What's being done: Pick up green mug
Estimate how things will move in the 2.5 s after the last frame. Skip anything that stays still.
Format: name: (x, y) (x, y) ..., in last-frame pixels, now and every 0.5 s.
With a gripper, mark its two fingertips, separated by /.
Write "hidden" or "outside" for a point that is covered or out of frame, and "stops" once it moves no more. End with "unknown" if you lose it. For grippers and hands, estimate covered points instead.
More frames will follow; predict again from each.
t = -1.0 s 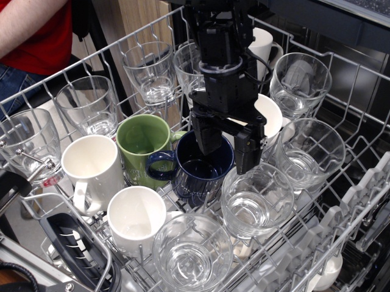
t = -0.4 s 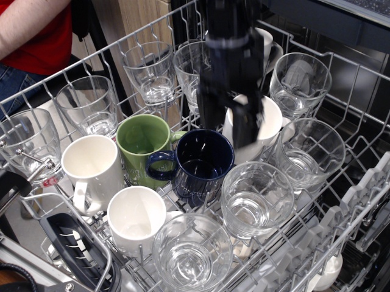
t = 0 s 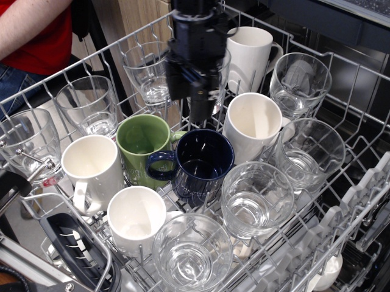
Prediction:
black robot gripper: (177, 99)/(199, 120) (146, 96)/(159, 116) (140, 108)/(149, 127) (142, 123)/(148, 138) (142, 123)/(146, 134) (141, 120)/(145, 127)

